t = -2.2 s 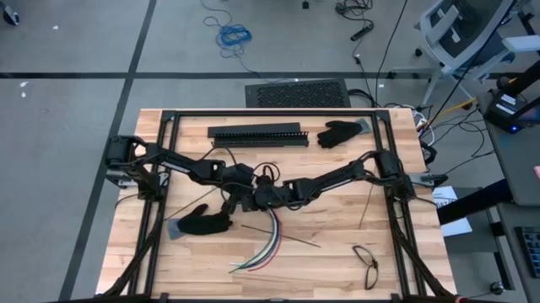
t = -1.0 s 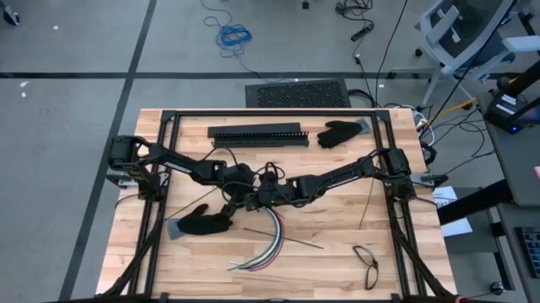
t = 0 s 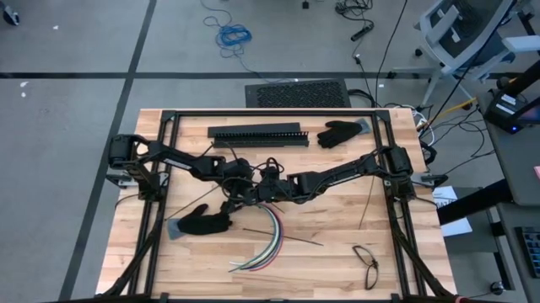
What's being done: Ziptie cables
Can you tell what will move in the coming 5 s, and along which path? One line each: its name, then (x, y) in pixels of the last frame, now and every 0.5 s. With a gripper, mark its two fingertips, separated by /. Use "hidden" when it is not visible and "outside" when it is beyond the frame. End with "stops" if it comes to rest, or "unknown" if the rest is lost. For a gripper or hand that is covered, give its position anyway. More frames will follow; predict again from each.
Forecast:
black zip tie: (262, 201) (263, 198) (263, 197) (263, 197) (263, 196) (263, 194) (263, 193) (263, 192) stops
robot's left gripper: (249, 198)/(246, 205) (249, 190)/(247, 197) (252, 180)/(250, 186) (247, 175)/(245, 181) (251, 182)/(249, 188) (254, 186)/(252, 192) (253, 189)/(250, 195) (253, 191)/(250, 197) (254, 192)/(252, 198) stops

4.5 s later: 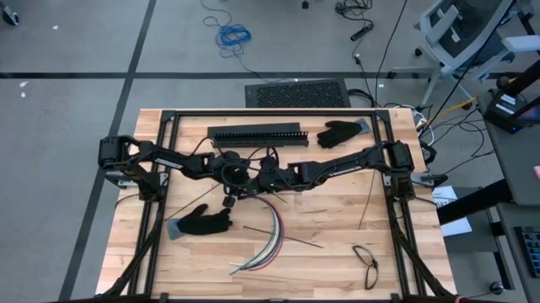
robot's left gripper: (255, 190)/(253, 195) (257, 191)/(255, 196) (259, 189)/(258, 194) (259, 187)/(258, 191) (257, 184)/(256, 188) (257, 184)/(255, 188) (259, 185)/(258, 189) (261, 183)/(259, 187) (262, 181)/(260, 186) (260, 185)/(259, 189) (257, 180)/(256, 184)

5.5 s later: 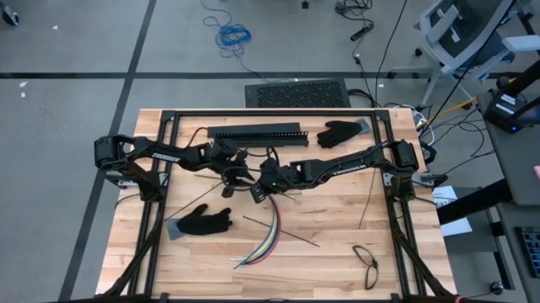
black zip tie: (267, 189) (266, 192) (266, 199) (267, 212) stops
robot's left gripper: (254, 182)/(252, 186) (254, 181)/(252, 186) (250, 187)/(247, 191) (238, 201)/(235, 205) (244, 204)/(240, 208) (246, 203)/(243, 207) (247, 203)/(244, 208) (246, 207)/(244, 210) stops
robot's right gripper: (257, 184)/(257, 184) (254, 185)/(254, 185) (251, 197)/(251, 197) (252, 214)/(252, 214) (251, 213)/(251, 213) (249, 214)/(249, 214) (249, 214)/(249, 214) (249, 214)/(249, 214) (249, 214)/(249, 214) (242, 207)/(242, 207) (240, 204)/(240, 204)

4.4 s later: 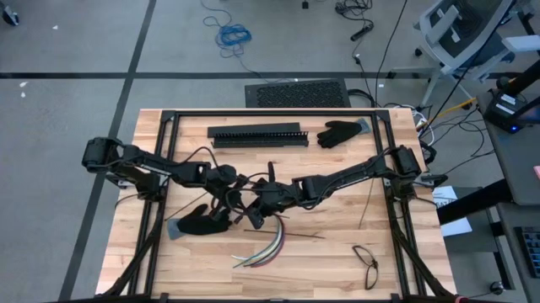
robot's left gripper: (245, 210)/(245, 210) (245, 209)/(245, 209) (243, 198)/(242, 200) (247, 196)/(243, 203) (248, 202)/(244, 207) (249, 203)/(246, 208) (251, 207)/(247, 212) (251, 209)/(247, 213) stops
robot's right gripper: (244, 209)/(244, 209) (240, 203)/(240, 203) (249, 212)/(249, 212) (256, 215)/(256, 215) (255, 215)/(255, 215) (255, 215)/(255, 215) (254, 214)/(254, 214) (253, 214)/(253, 214) (253, 215)/(253, 215) (252, 214)/(252, 214) (245, 208)/(245, 208)

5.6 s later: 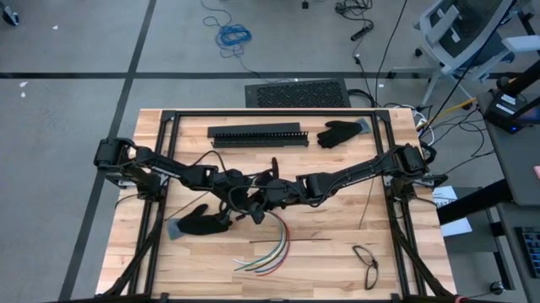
black zip tie: (260, 208) (262, 208) (264, 208) (268, 212) (269, 214) (268, 215) (271, 216) (274, 217) (276, 216) (274, 214) (272, 213)
robot's right gripper: (244, 197)/(244, 197) (251, 200)/(251, 200) (257, 204)/(264, 198) (257, 215)/(264, 209) (253, 210)/(259, 204) (253, 209)/(255, 207) (254, 210)/(257, 207) (254, 212)/(258, 208) (254, 213)/(257, 209) (255, 208)/(258, 204) (257, 206)/(257, 206)

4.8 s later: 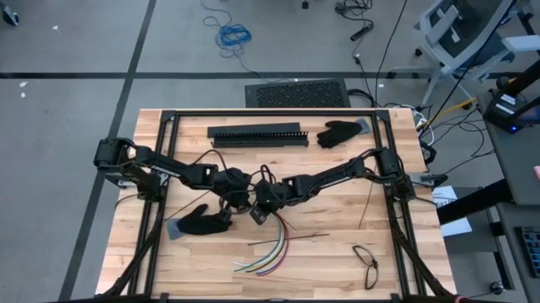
bundle of coloured cables: (280, 240) (280, 240) (281, 242) (285, 248) (287, 253) (288, 254) stops
black zip tie: (289, 239) (289, 239) (289, 240) (294, 245) (296, 248) stops
black zip tie: (273, 213) (270, 213) (271, 217) (278, 225) (282, 229) stops
robot's left gripper: (250, 207)/(250, 207) (253, 197)/(253, 197) (254, 201)/(250, 206) (248, 224)/(241, 229) (254, 229)/(247, 235) (253, 233)/(249, 236) (257, 231)/(253, 234) (252, 231)/(248, 234) (257, 225)/(254, 228) (256, 218)/(253, 222) (254, 225)/(250, 228)
robot's right gripper: (257, 206)/(257, 206) (256, 209)/(256, 209) (255, 217)/(255, 217) (260, 231)/(260, 231) (256, 235)/(256, 235) (260, 233)/(260, 233) stops

